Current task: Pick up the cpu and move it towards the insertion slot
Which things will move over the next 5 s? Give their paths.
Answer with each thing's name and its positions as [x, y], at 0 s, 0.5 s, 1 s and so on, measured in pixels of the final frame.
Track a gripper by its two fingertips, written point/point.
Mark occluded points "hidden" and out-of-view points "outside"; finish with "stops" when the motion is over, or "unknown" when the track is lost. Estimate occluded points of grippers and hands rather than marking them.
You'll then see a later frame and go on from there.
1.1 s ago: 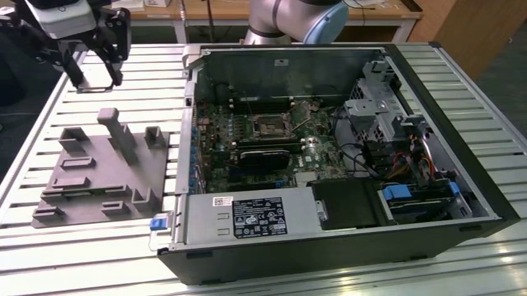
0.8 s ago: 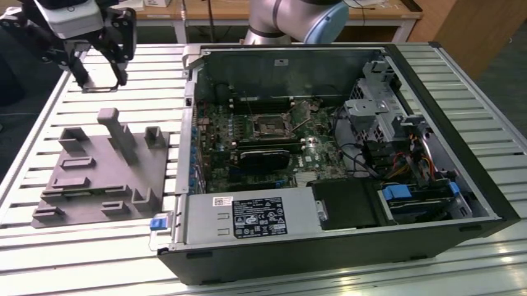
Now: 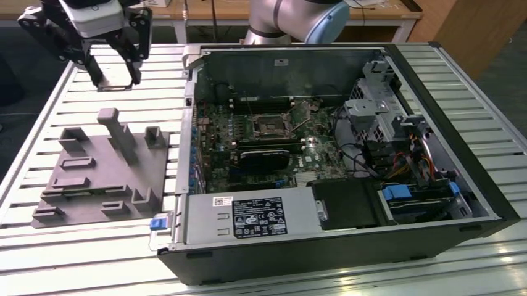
square silver CPU: [117, 81] [123, 80] [129, 79] [135, 78] [141, 77] [146, 77] [152, 76] [156, 76] [161, 76] [167, 76] [172, 75]
gripper: [136, 81]/[103, 82] [145, 80]/[112, 81] [151, 79]/[118, 80] [156, 79]/[124, 80] [161, 79]/[129, 80] [166, 78]/[134, 79] [171, 78]/[139, 79] [176, 78]/[144, 79] [180, 78]/[149, 79] [185, 77]/[154, 78] [190, 77]/[159, 78]

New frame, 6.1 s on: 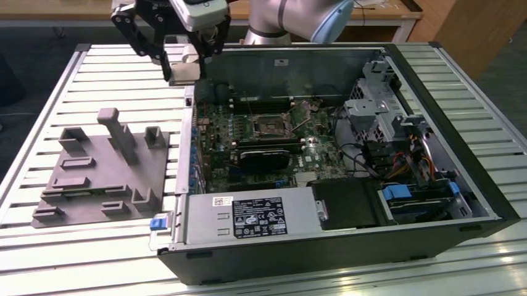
square silver CPU: [184, 74] [193, 72] [198, 70] [203, 68] [206, 66] [212, 64] [221, 62] [230, 60] [239, 59] [248, 58] [255, 57]
gripper: [203, 76]/[173, 77] [211, 75]/[181, 76] [216, 73]/[186, 74] [220, 71]/[190, 72] [222, 69]/[193, 69] [229, 66]/[200, 67] [237, 65]/[209, 65] [246, 63]/[218, 64] [255, 62]/[227, 63] [263, 61]/[235, 61] [270, 60]/[243, 60]

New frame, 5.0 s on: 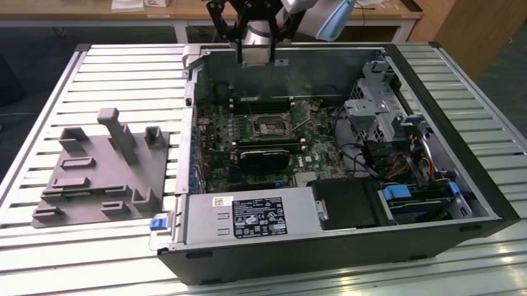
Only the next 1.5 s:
square silver CPU: [255, 57] [262, 56] [268, 56] [273, 55]
gripper: [270, 60]/[243, 60] [277, 59]/[250, 60] [281, 59]/[255, 59] [286, 58]/[259, 59]

